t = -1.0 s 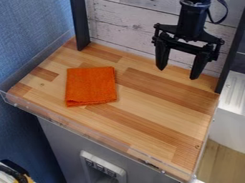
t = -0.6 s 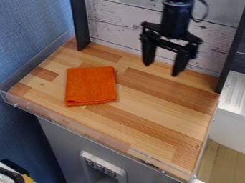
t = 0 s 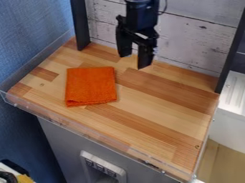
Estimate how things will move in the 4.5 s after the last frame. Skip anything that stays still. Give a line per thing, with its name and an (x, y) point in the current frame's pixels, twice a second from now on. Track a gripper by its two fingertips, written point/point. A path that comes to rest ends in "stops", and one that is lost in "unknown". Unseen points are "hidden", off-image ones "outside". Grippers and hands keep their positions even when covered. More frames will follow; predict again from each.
folded orange cloth: (91, 86) (91, 86) (91, 86) (91, 86) (91, 86) (91, 85) (93, 82) (96, 77) (99, 78) (100, 79)
black robot gripper: (123, 57)/(142, 68) (102, 56)/(114, 69) (87, 58)/(94, 68) (86, 63)/(92, 72) (87, 70)/(91, 80) (91, 79)/(95, 87) (94, 81)/(96, 84) (97, 77)/(102, 79) (102, 76)/(114, 79) (110, 72)/(131, 79)

